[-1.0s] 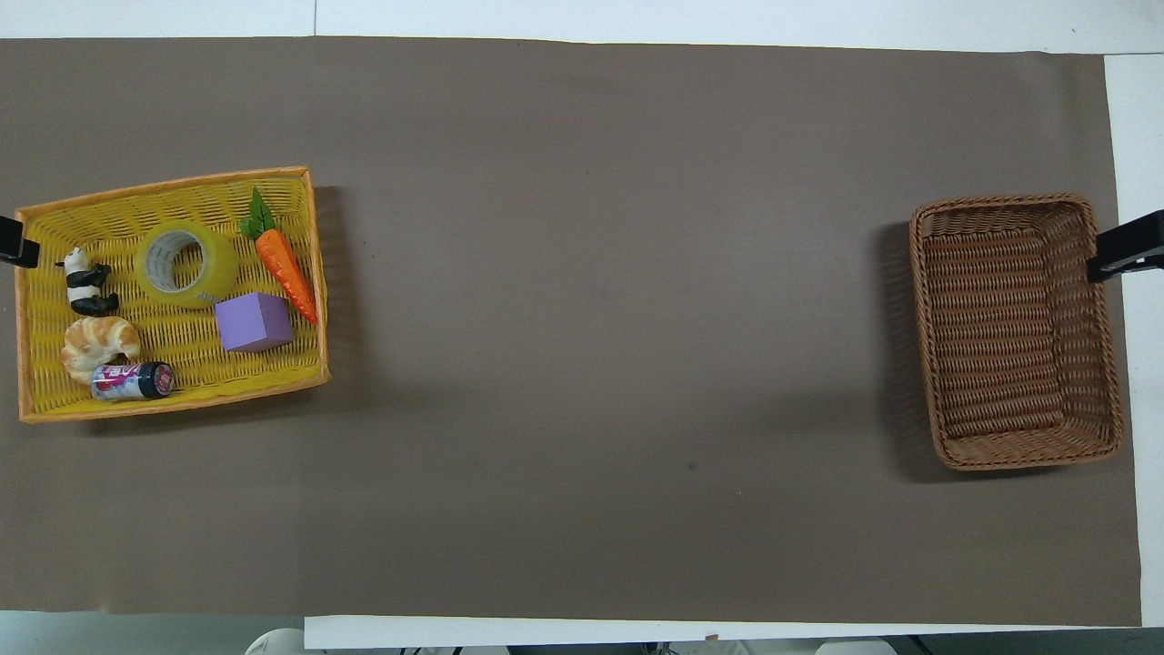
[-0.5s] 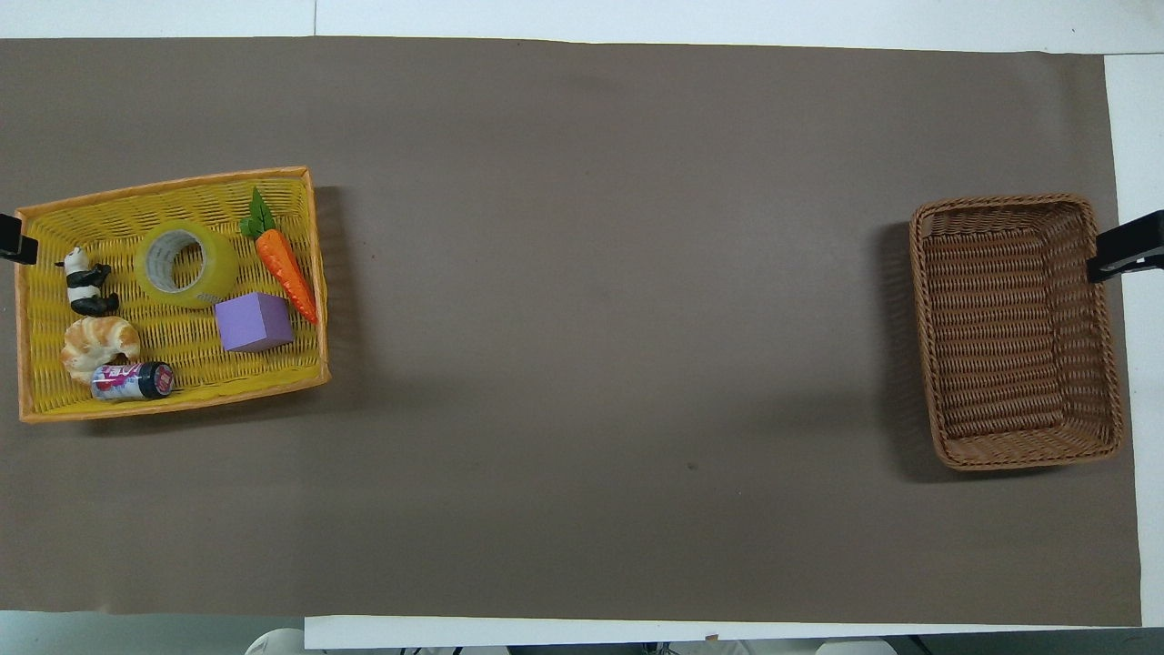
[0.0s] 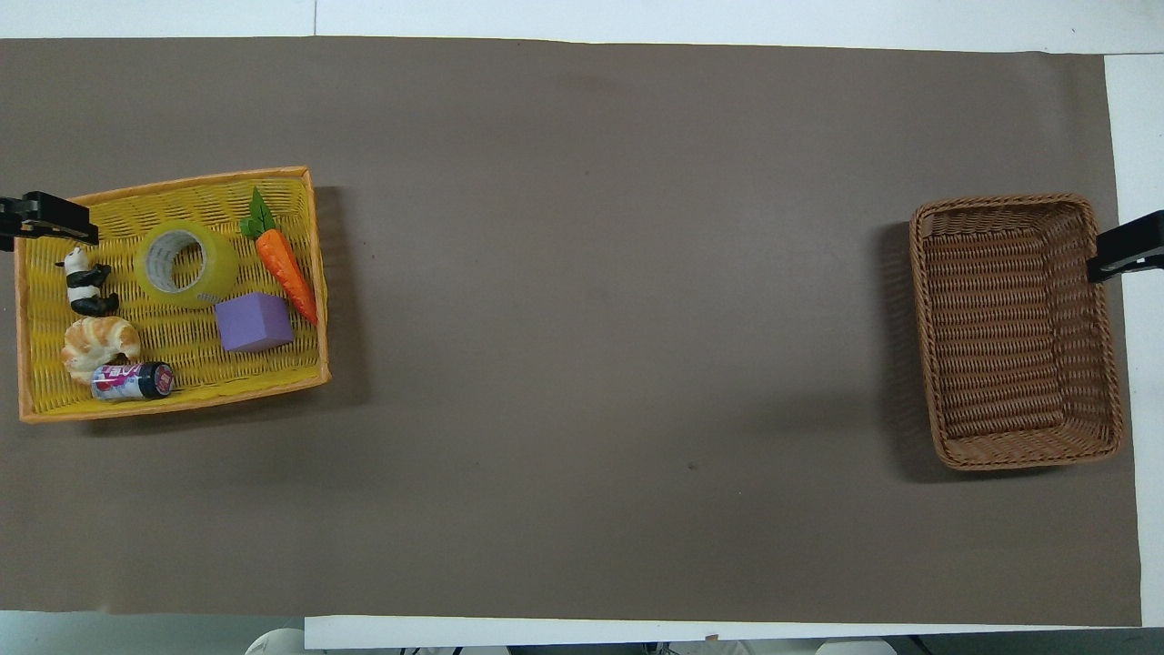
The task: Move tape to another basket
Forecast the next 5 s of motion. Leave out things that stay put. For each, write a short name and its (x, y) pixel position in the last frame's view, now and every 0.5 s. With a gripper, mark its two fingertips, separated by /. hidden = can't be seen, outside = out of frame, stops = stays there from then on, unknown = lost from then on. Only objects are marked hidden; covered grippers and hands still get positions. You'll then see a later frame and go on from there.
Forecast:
yellow tape roll: (186, 264) (186, 264) (186, 264) (202, 246) (247, 199) (410, 215) (526, 248) (548, 263) stops
robot's left gripper: (82, 233)/(0, 239) (137, 246)/(87, 253) (167, 256)/(125, 262) (163, 267)/(146, 270) (152, 211)/(135, 213) (412, 233)/(394, 236) (511, 269)/(493, 272) (517, 272)/(498, 275) stops
robot's right gripper: outside/(1097, 270) outside/(1097, 270) outside/(1097, 270) outside/(1097, 270) outside/(1097, 270) outside/(1097, 270) (1099, 254)/(1019, 253) (818, 192)/(793, 154) (652, 219)/(627, 173) (614, 263)/(588, 224) (604, 270)/(577, 233)

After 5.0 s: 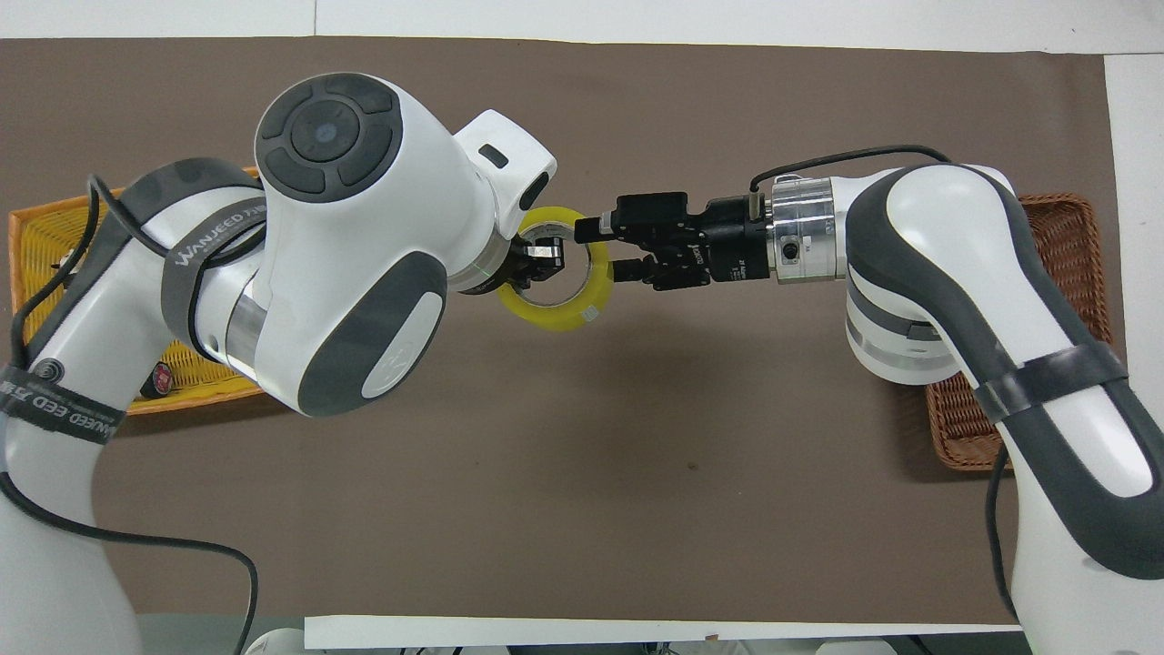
yellow tape roll: (553, 267) (553, 269) (553, 269) (602, 266) (805, 259) (974, 303) (1011, 341) (998, 347) (1003, 338) stops
robot's left gripper: (521, 277)/(502, 279) (520, 278)/(501, 280) (519, 279)/(500, 281) (537, 262)/(470, 276) (344, 196)/(256, 228) (128, 178)/(43, 218) (73, 181)/outside (65, 180)/outside outside (17, 214)/outside (28, 218)/outside
robot's right gripper: (604, 270)/(577, 233) (596, 268)/(574, 243) (592, 268)/(574, 247) (602, 270)/(584, 250) (801, 254)/(789, 240) (1044, 318)/(1039, 313) (1043, 348)/(1041, 349) (1028, 349)/(1025, 352) (1035, 338)/(1026, 346) (1087, 292)/(1053, 319) (1146, 273)/(1079, 298)

